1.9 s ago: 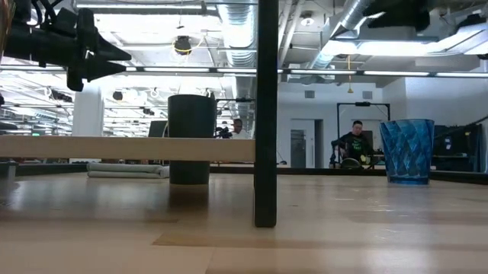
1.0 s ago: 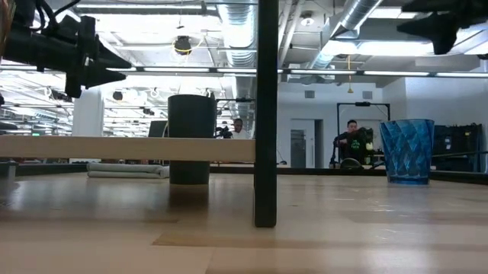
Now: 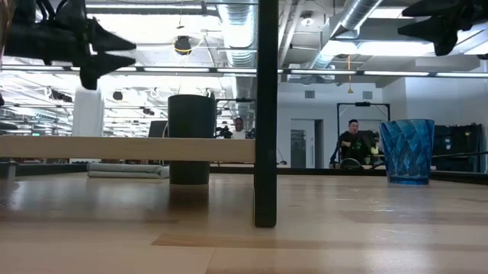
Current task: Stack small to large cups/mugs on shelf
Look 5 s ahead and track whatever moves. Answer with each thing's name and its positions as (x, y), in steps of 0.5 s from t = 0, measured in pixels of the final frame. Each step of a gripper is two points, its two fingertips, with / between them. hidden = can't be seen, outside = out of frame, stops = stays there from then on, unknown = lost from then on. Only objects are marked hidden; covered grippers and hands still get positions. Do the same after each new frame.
black cup: (191, 139) (191, 139) (191, 139) (191, 139) (190, 139) (188, 139) (181, 120) (158, 84) (131, 42) (111, 39) (92, 45)
robot's left gripper: (138, 57)/(139, 44) (155, 42)/(154, 31) (181, 60)/(181, 48) (190, 82)/(190, 74) (187, 106)/(188, 99) (186, 115)/(187, 111) (185, 108)/(185, 108) (169, 44)/(169, 44) (144, 21)/(144, 21) (133, 20)/(133, 20) (118, 27)/(118, 27)
robot's right gripper: (403, 14)/(398, 32) (401, 17)/(398, 34) (401, 18)/(398, 35) (402, 24)/(400, 41) stops

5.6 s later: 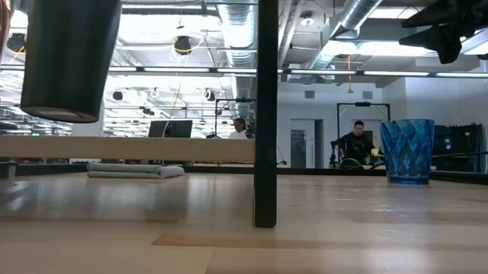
black cup: (70, 52) (66, 62) (62, 65) stops
robot's left gripper: (90, 33)/(90, 33) (85, 44)/(85, 44) (82, 53)/(82, 53) (82, 53)/(83, 51) (85, 51)/(86, 49) (85, 51)/(89, 39) (94, 31)/(100, 12) (131, 0)/outside (120, 12)/outside (114, 9)/outside (127, 12)/outside
robot's right gripper: (402, 25)/(400, 43) (402, 25)/(400, 43) (402, 25)/(400, 43) (402, 25)/(400, 43) (402, 25)/(400, 43) (402, 25)/(400, 43) (402, 25)/(400, 43) (395, 15)/(393, 34) (385, 17)/(384, 35) (388, 6)/(387, 25) (386, 8)/(386, 24)

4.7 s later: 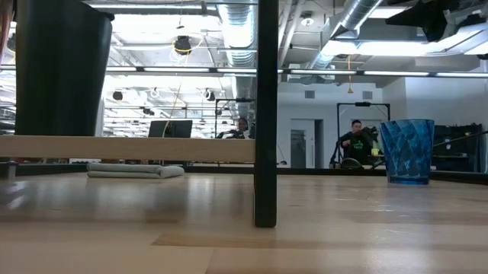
robot's left gripper: (118, 14)/outside (129, 18)/(126, 0) (121, 46)/(130, 42) (158, 44)/(156, 30) (150, 40)/(151, 28) (126, 49)/(127, 38) (121, 62)/(125, 50) (119, 69)/(124, 57) stops
robot's right gripper: (387, 3)/(386, 23) (383, 8)/(385, 24) outside/(383, 16) outside/(383, 16) outside/(382, 18) (388, 38)/(395, 54) (396, 62)/(409, 77) (399, 78)/(416, 89) (411, 104)/(433, 111) (419, 118)/(437, 120) (420, 128)/(436, 128)

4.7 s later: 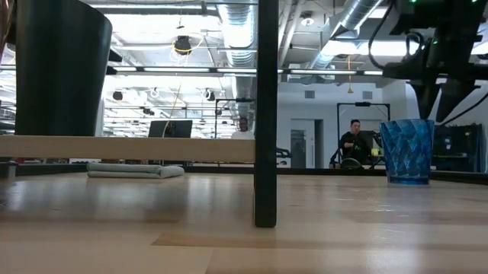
blue faceted tumbler: (407, 151) (407, 151) (395, 147) (354, 114) (295, 44) (239, 17) (207, 8) (176, 17) (193, 40) (195, 50) (190, 55)
robot's right gripper: (421, 122)/(437, 123) (413, 132)/(429, 132) (413, 138)/(415, 138) (369, 104)/(369, 104) (312, 38)/(312, 38) (264, 7)/(264, 7) (246, 1)/(246, 1) (227, 7)/(227, 8) (229, 37)/(230, 37) (223, 55)/(224, 56) (217, 56)/(217, 56)

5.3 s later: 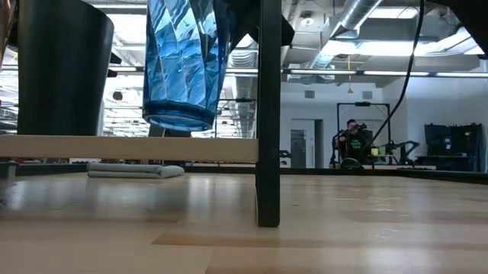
blue faceted tumbler: (187, 59) (179, 65) (181, 69) (186, 70) (188, 68) (188, 68) (189, 70) (191, 71) stops
wooden shelf with black frame: (142, 137) (142, 137) (142, 137) (145, 137) (149, 137) stops
robot's right gripper: (216, 55)/(217, 55) (214, 55)/(214, 55) (213, 67)/(214, 67) (218, 69)/(219, 70) (218, 66)/(221, 69) (215, 65)/(220, 70) (214, 65)/(220, 70) (210, 62)/(223, 72) (208, 62)/(222, 73) (205, 62)/(219, 72) (208, 55)/(220, 65)

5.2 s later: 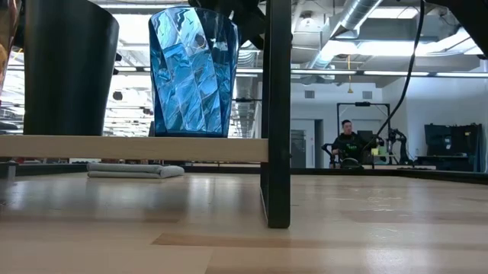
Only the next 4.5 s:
robot's right gripper: (207, 51)/(220, 62) (209, 53)/(222, 63) (212, 44)/(224, 55) (233, 33)/(241, 39) outside (237, 68)/(242, 73) (222, 55)/(229, 64) (224, 53)/(231, 62) stops

